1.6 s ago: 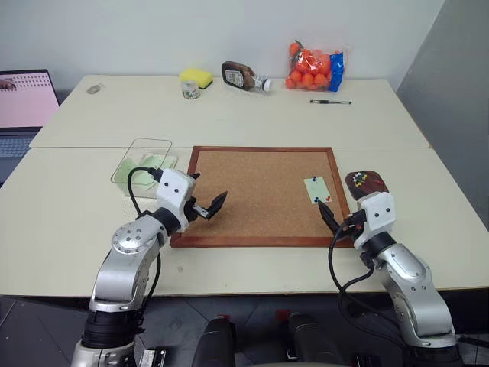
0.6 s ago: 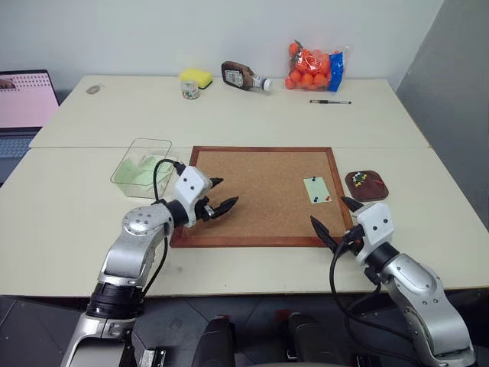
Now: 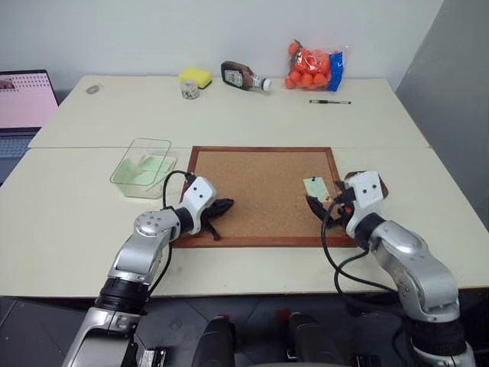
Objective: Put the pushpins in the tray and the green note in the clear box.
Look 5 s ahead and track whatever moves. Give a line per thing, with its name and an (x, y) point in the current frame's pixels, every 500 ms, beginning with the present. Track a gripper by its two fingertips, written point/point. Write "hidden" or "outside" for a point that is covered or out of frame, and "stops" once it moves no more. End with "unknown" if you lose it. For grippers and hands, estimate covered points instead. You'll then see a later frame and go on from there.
right gripper: (306, 195)/(335, 181) (308, 189)/(328, 179) (310, 183)/(322, 177) (315, 181)/(318, 179) (317, 180)/(321, 177) (316, 174)/(320, 172) (324, 169)/(328, 167) (353, 180)/(356, 178) (367, 189)/(375, 186) (364, 191)/(381, 185) (318, 197)/(342, 189)

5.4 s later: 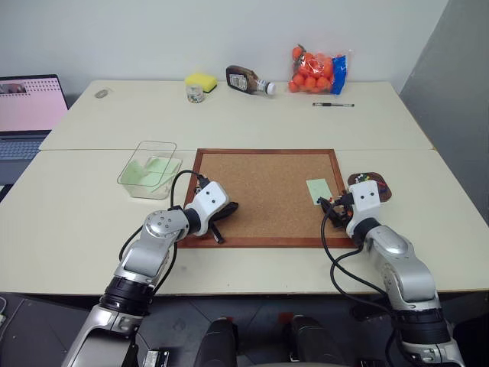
red pushpin: (331, 200) (331, 200) hidden hidden hidden hidden hidden hidden (380, 184) stops
right gripper: (319, 198)/(342, 192) (321, 199)/(343, 193) (326, 200)/(337, 197) (331, 199)/(334, 197) (337, 187)/(340, 185) (354, 188)/(359, 185) (365, 188)/(374, 184) (347, 186)/(370, 179) (315, 198)/(337, 189) (311, 201)/(326, 194) (316, 201)/(320, 199)

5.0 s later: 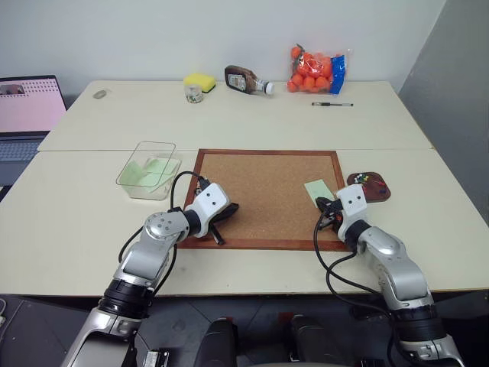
green note: (319, 193) (315, 187) (311, 181) (295, 174) (288, 175) (287, 173) (287, 172) (288, 177) (275, 172) (266, 168) (266, 168)
left gripper: (238, 204)/(239, 206) (245, 194)/(249, 205) (252, 185)/(259, 204) (279, 163)/(288, 192) (288, 164)/(294, 182) (289, 174)/(291, 176) (289, 175)/(291, 177) (284, 178)/(287, 180) (272, 174)/(274, 177) (264, 171)/(266, 173) (263, 170)/(266, 172)
right gripper: (316, 201)/(320, 199) (312, 189)/(315, 186) (308, 177)/(310, 174) (292, 169)/(294, 166) (287, 167)/(289, 164) (287, 164)/(289, 161) (292, 158)/(294, 155) (322, 149)/(325, 146) (351, 171)/(354, 169) (367, 189)/(370, 187) (364, 191)/(373, 185)

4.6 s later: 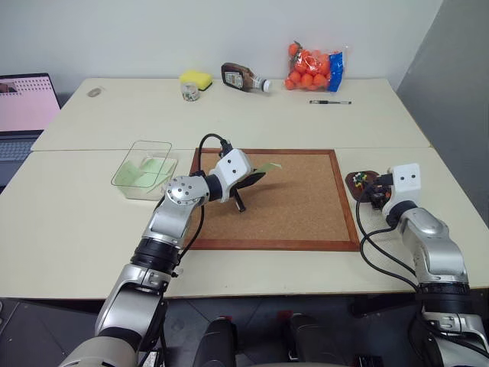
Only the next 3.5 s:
green note: (266, 168) (265, 168) (265, 167) (255, 159) (212, 128) (188, 143) (164, 158) (152, 167)
left gripper: (264, 171)/(266, 173) (263, 170)/(265, 172) (263, 170)/(265, 172) (253, 162)/(255, 164) (209, 132)/(214, 134) (173, 144)/(186, 144) (136, 156)/(159, 154) (107, 151)/(146, 148)
right gripper: (366, 190)/(371, 187) (363, 191)/(374, 185) (360, 192)/(377, 183) (353, 189)/(375, 179) (325, 181)/(354, 165) (294, 182)/(319, 162) (263, 183)/(284, 159) (246, 182)/(265, 154)

